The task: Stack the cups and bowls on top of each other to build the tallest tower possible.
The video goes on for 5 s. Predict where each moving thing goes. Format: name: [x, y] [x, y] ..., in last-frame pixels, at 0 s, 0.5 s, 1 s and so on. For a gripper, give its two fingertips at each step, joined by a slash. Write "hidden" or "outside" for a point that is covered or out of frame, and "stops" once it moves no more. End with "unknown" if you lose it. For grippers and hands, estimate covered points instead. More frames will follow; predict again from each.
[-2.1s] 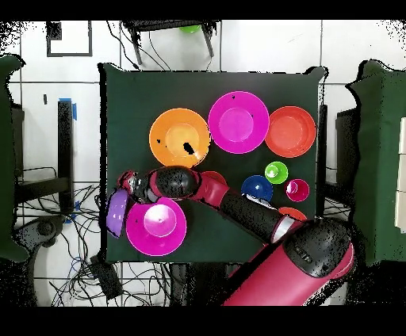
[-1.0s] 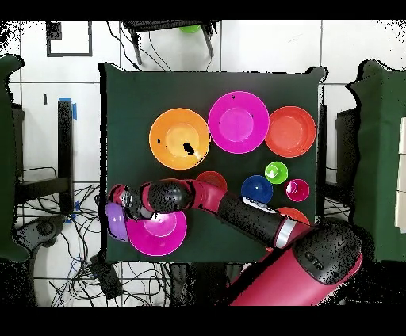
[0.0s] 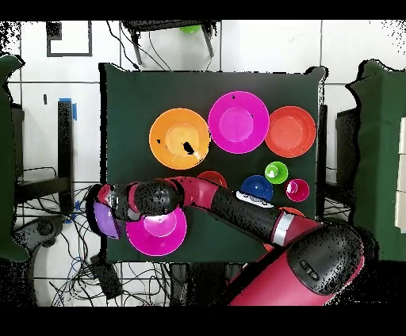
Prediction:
purple bowl: [107, 219] [98, 219] [96, 222] [99, 225] [105, 228] [114, 232] [123, 232] [127, 230] [130, 231] [134, 234] [137, 236]
gripper: [97, 199]/[97, 199] [88, 198]/[88, 198] [87, 201]/[87, 201] [93, 204]/[93, 204] [97, 207]/[97, 207] [105, 211]/[105, 211] [112, 212]/[112, 212] [116, 211]/[116, 211] [119, 211]/[119, 211] [121, 216]/[121, 216] [124, 219]/[124, 219]

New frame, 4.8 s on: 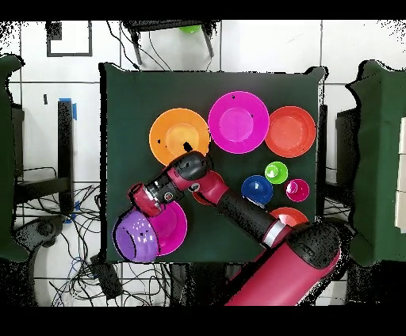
purple bowl: [136, 236] [138, 235] [140, 236] [140, 236] [138, 236] [136, 235] [136, 233] [136, 233] [136, 233] [133, 232] [131, 227]
large magenta bowl: [157, 226] [157, 226] [157, 226] [157, 226] [156, 226] [148, 229] [144, 232] [143, 232] [143, 232] [141, 232] [135, 234]
gripper: [123, 219]/[123, 219] [125, 218]/[125, 218] [127, 218]/[127, 218] [127, 219]/[127, 219] [126, 218]/[126, 218] [123, 216]/[123, 216] [123, 216]/[123, 216] [123, 216]/[123, 216] [123, 216]/[123, 216] [121, 216]/[121, 216] [120, 210]/[120, 210]

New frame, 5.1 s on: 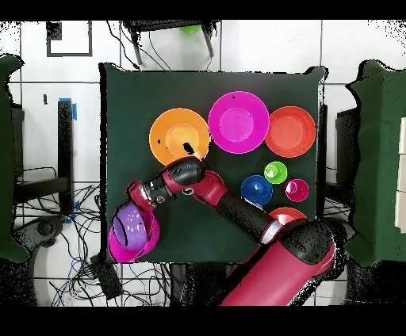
purple bowl: [130, 226] [130, 232] [130, 241] [130, 244] [129, 242] [126, 237] [119, 226] [117, 209] [120, 187] [126, 175] [134, 171]
large magenta bowl: [134, 235] [132, 242] [141, 244] [144, 243] stops
large magenta bowl: [239, 122] [239, 122] [239, 122] [239, 122] [239, 122] [239, 122] [239, 122] [239, 122] [239, 122] [240, 122] [245, 116]
gripper: [120, 209]/[120, 209] [119, 216]/[119, 216] [117, 226]/[117, 226] [116, 227]/[116, 227] [114, 223]/[114, 223] [107, 217]/[107, 217] [103, 206]/[103, 206] [101, 183]/[101, 183] [106, 162]/[106, 162] [118, 154]/[118, 154] [124, 153]/[124, 153]

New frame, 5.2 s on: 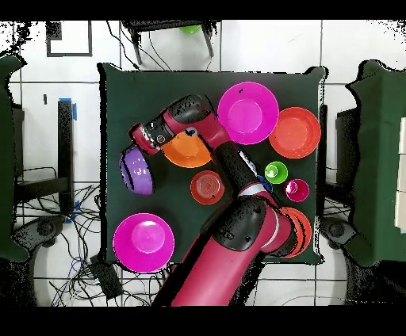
purple bowl: [136, 170] [140, 170] [142, 174] [140, 178] [134, 178] [128, 175] [131, 166] [136, 163] [138, 161] [140, 155] [145, 153]
gripper: [125, 153]/[125, 153] [126, 154]/[126, 154] [128, 158]/[128, 158] [129, 160]/[129, 160] [120, 159]/[120, 159] [113, 156]/[113, 156] [115, 146]/[115, 146] [122, 144]/[122, 144] [124, 142]/[124, 142] [126, 136]/[126, 136] [132, 134]/[132, 134]

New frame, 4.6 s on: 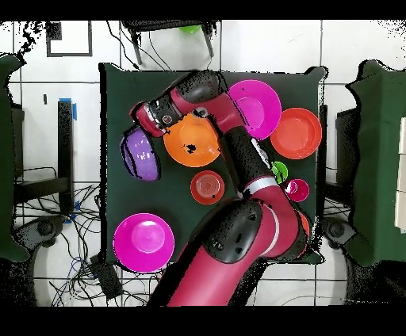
purple bowl: [141, 154] [147, 153] [149, 152] [152, 151] [158, 142] [172, 134] [183, 132] [184, 137] [186, 143] stops
gripper: [127, 135]/[127, 135] [133, 134]/[133, 134] [133, 134]/[133, 134] [135, 133]/[135, 133] [143, 124]/[143, 124] [161, 114]/[161, 114] [170, 114]/[170, 114] [169, 117]/[169, 117] [173, 126]/[173, 126] stops

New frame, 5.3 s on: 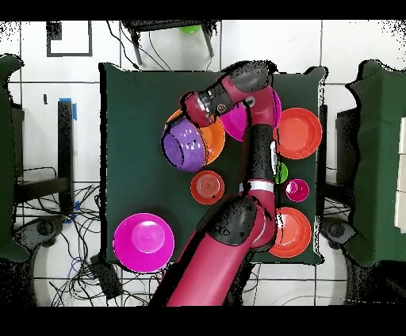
purple bowl: [184, 145] [183, 145] [182, 145] [180, 144] [178, 143] [176, 139] [187, 140] stops
large orange bowl: [194, 136] [194, 138] [192, 142] [189, 143] [188, 142] [186, 140] stops
gripper: [172, 126]/[172, 126] [171, 126]/[171, 126] [172, 127]/[172, 127] [170, 126]/[170, 126] [167, 126]/[167, 126] [158, 121]/[165, 131] [152, 117]/[159, 127] [148, 112]/[155, 122] [152, 113]/[159, 122] [163, 93]/[172, 103] [138, 82]/[152, 94]

